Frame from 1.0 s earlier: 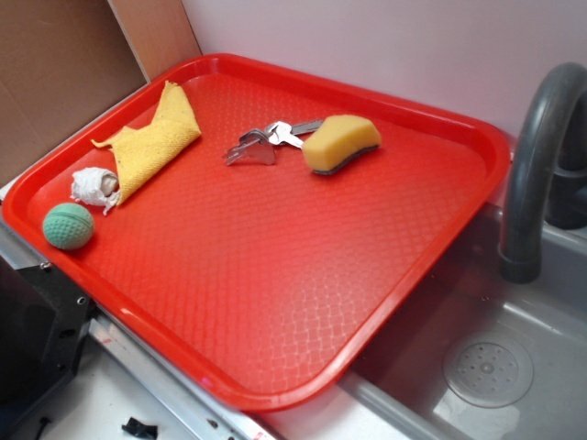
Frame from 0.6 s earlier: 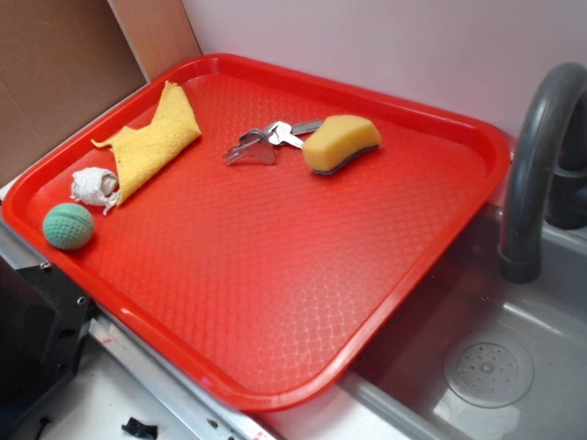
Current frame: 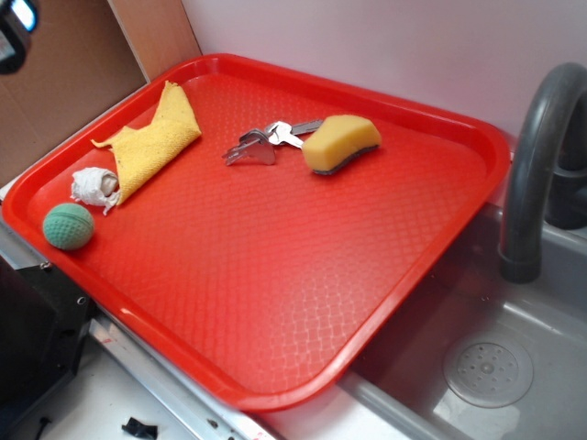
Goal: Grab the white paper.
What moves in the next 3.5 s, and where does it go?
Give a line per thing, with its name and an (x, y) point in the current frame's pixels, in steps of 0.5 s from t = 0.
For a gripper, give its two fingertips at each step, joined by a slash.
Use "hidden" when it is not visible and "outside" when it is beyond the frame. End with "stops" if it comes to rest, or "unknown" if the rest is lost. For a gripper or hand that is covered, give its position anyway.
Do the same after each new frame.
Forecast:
crumpled white paper: (95, 188) (95, 188) (95, 188) (96, 189) (98, 191) (88, 158) (69, 104) (54, 60)
green textured ball: (69, 226) (69, 226) (69, 226) (72, 228) (76, 226) (84, 231) (94, 240) (102, 248)
robot's right gripper: (28, 30)/(24, 57) (70, 67)/(46, 108) (85, 107)/(70, 150) (96, 153)/(84, 194) (108, 168)/(98, 208) (111, 182)/(104, 204) (88, 148)/(95, 165) (38, 29)/(66, 40)

